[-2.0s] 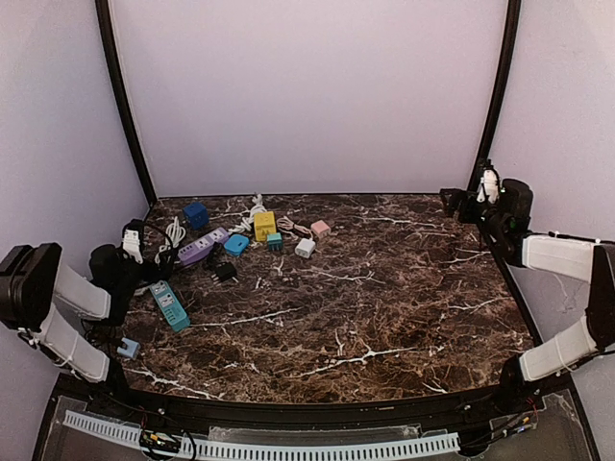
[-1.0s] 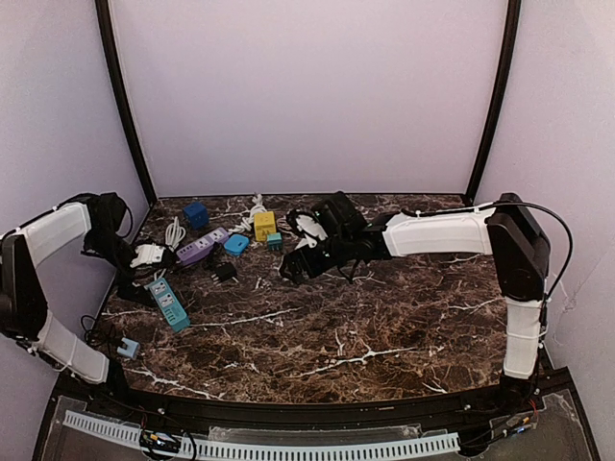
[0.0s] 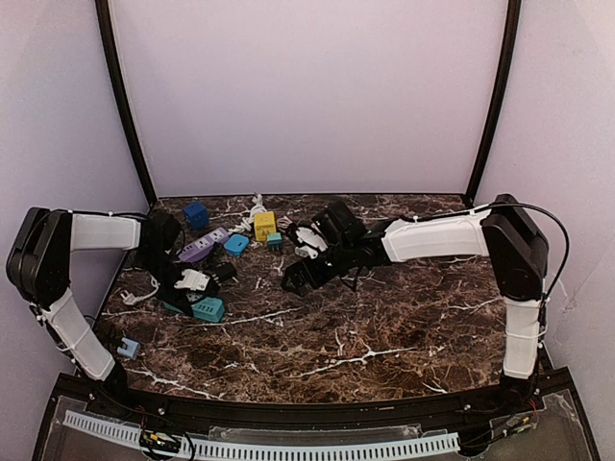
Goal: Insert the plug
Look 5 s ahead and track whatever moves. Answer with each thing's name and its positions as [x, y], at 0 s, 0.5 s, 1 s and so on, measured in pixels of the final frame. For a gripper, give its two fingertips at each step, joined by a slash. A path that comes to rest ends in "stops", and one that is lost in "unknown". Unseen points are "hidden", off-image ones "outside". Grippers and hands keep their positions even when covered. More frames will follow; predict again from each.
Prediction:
teal power strip: [194, 306] [270, 302] [319, 311] [332, 314] stops
light blue charger with black cable: [128, 349] [128, 349] hidden hidden [128, 349] [128, 349] [127, 349] [130, 320] [161, 217] [203, 211] [246, 205]
black power adapter: [226, 272] hidden [243, 276] stops
robot's left gripper: [199, 298]/[194, 310] [285, 299]/[285, 313] [332, 305]/[337, 332] [282, 265]/[284, 299] [122, 312]/[133, 336] [130, 322]/[128, 349] [130, 342]/[125, 367] [134, 316]/[135, 327] [168, 208]/[163, 223] [250, 211]/[242, 223] [255, 203]/[248, 215]
robot's right gripper: [284, 287]/[310, 271] [348, 261]/[377, 254] [379, 251]/[410, 247] [376, 247]/[407, 244] [370, 242]/[399, 240] [365, 249]/[392, 248] [360, 250]/[386, 251] [358, 245]/[384, 246] [323, 181]/[346, 188] [254, 222]/[276, 216] [244, 222]/[262, 215]

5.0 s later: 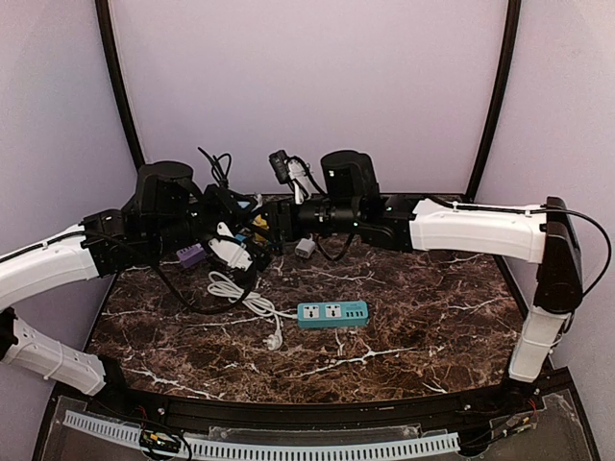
light blue charger with black cable: [246, 205] [246, 205] [292, 174] [308, 151] [321, 133] [321, 137] [318, 170] [313, 208] [307, 248] [331, 294] [336, 294]
robot's left gripper: [255, 203]/[248, 215] [255, 202]/[248, 215] [252, 155]/[250, 212] [287, 114]/[294, 150] [300, 127]/[303, 148] [301, 125]/[302, 133] [301, 136]/[302, 144] [292, 201]/[294, 208] [298, 231]/[299, 239] [324, 282]/[325, 288] [330, 284]/[331, 290]
robot's right gripper: [244, 222]/[262, 215] [244, 220]/[249, 217] [287, 187]/[293, 183] [318, 139]/[320, 127] [314, 153]/[314, 139] [311, 158]/[311, 144] [306, 181]/[310, 135] [343, 221]/[349, 175] [377, 229]/[388, 201] [375, 252]/[388, 230] [374, 255]/[388, 235]

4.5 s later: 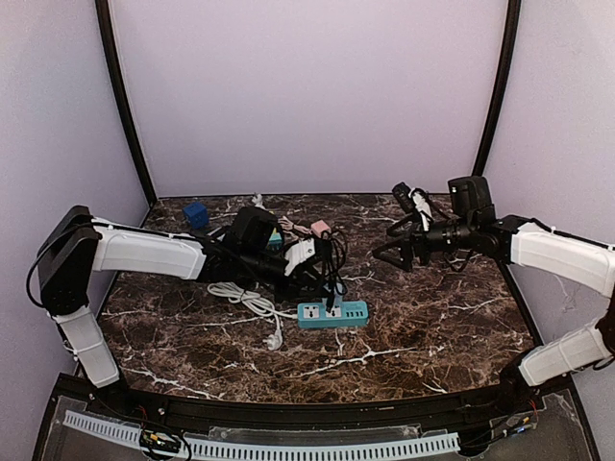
light blue charger with black cable: [332, 297] [336, 294] [332, 294] [318, 286] [305, 302] [305, 301] [306, 309] stops
robot's left gripper: [325, 284]/[326, 290] [330, 284]/[331, 289] [326, 283]/[327, 288] [309, 276]/[310, 282] [298, 289]/[300, 294] [297, 288]/[297, 294] [299, 295]/[300, 300] [298, 294]/[298, 300] [298, 298]/[299, 303] [293, 295]/[295, 330] [272, 277]/[273, 316]

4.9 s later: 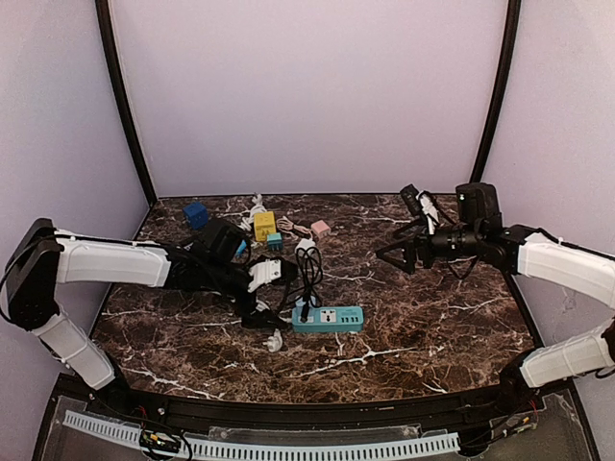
yellow cube socket: [264, 226] [264, 226] [264, 226] [264, 226] [263, 226] [263, 222] [272, 199] [279, 181] [288, 177] [295, 186] [295, 189]
robot's left gripper: [283, 283]/[284, 322] [221, 227]/[241, 245] [225, 196]/[257, 195] [239, 221]/[271, 216] [252, 232]/[276, 231] [252, 230]/[270, 230] [264, 187]/[278, 195] [292, 158]/[295, 177] [299, 177]/[289, 196] [306, 186]/[297, 206] [306, 189]/[298, 207]
robot's right gripper: [378, 254]/[394, 235] [374, 200]/[398, 193] [376, 207]/[409, 212] [384, 217]/[418, 221] [381, 219]/[415, 219] [385, 213]/[419, 218] [364, 161]/[393, 166] [305, 173]/[324, 157] [304, 176]/[316, 141] [288, 187]/[298, 160] [288, 195]/[297, 178]

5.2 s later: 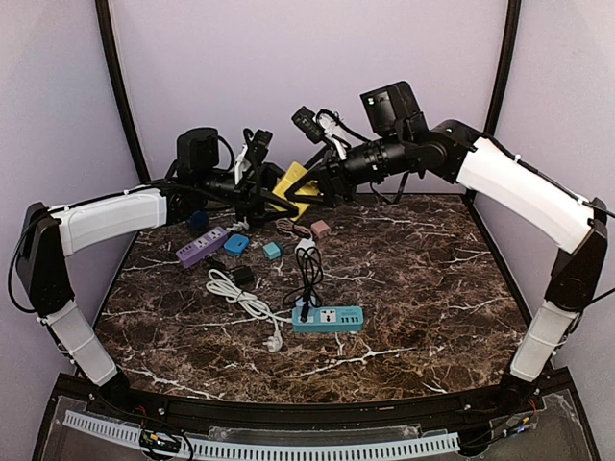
teal power strip: [328, 319] [328, 319] [328, 319] [328, 319] [328, 319] [328, 318] [334, 317] [339, 316] [339, 316] [341, 319] [345, 326]
light blue charger with black cable: [306, 310] [306, 310] [306, 310] [307, 310] [307, 310] [307, 309] [312, 306] [317, 307] [317, 307] [319, 309] [324, 316]
yellow cube socket: [295, 191] [321, 234] [348, 276] [357, 298] [360, 302] [367, 296] [369, 295] [378, 296] [383, 288] [380, 280] [377, 293]
robot's left gripper: [306, 191]/[298, 209] [289, 201]/[287, 239] [278, 278]/[274, 308] [289, 310]/[287, 340] [275, 309]/[282, 333] [283, 308]/[292, 332] [297, 316]/[299, 329] [306, 330]/[310, 343] [285, 305]/[292, 328] [303, 303]/[308, 325] [309, 318]/[315, 336]
robot's right gripper: [289, 195]/[298, 179] [329, 191]/[353, 193] [338, 260]/[364, 267] [343, 287]/[369, 294] [348, 282]/[374, 287] [355, 287]/[381, 290] [356, 281]/[382, 285] [374, 290]/[399, 294] [370, 281]/[395, 283] [370, 275]/[394, 277] [373, 273]/[398, 277]

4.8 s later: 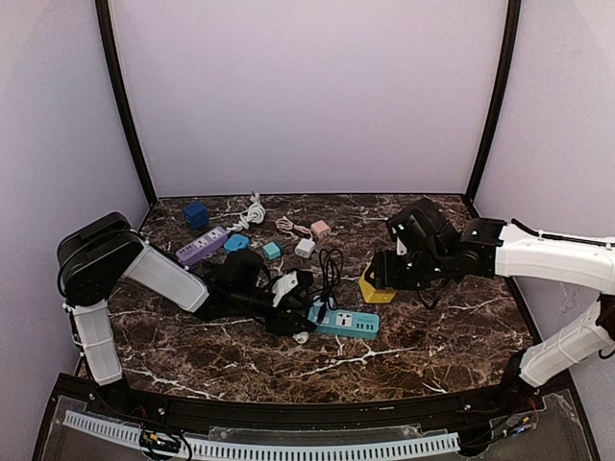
teal power strip: [344, 323] [347, 330] [347, 330] [346, 332] [347, 338] [348, 340] [349, 340] stops
light blue charger with black cable: [322, 311] [326, 321] [326, 321] [325, 326] [328, 333] [327, 335] stops
yellow cube socket: [378, 282] [377, 305] [379, 306] [374, 307] [364, 319] [355, 320] [355, 321] [356, 323] [356, 325] [354, 328] [352, 331]
robot's left gripper: [309, 308]/[313, 326] [302, 324]/[310, 348] [272, 290]/[264, 322] [267, 313]/[264, 323] [271, 329]/[274, 354] [275, 325]/[283, 350] [291, 321]/[298, 349] [294, 324]/[302, 350] [298, 327]/[306, 353] [302, 328]/[309, 356] [304, 328]/[310, 356]
robot's right gripper: [368, 275]/[392, 277] [366, 295]/[392, 299] [367, 296]/[393, 300] [363, 297]/[389, 302] [353, 312]/[379, 313] [340, 315]/[366, 311] [339, 316]/[365, 311] [337, 317]/[364, 311] [340, 320]/[367, 315] [343, 326]/[370, 321] [339, 328]/[366, 323]

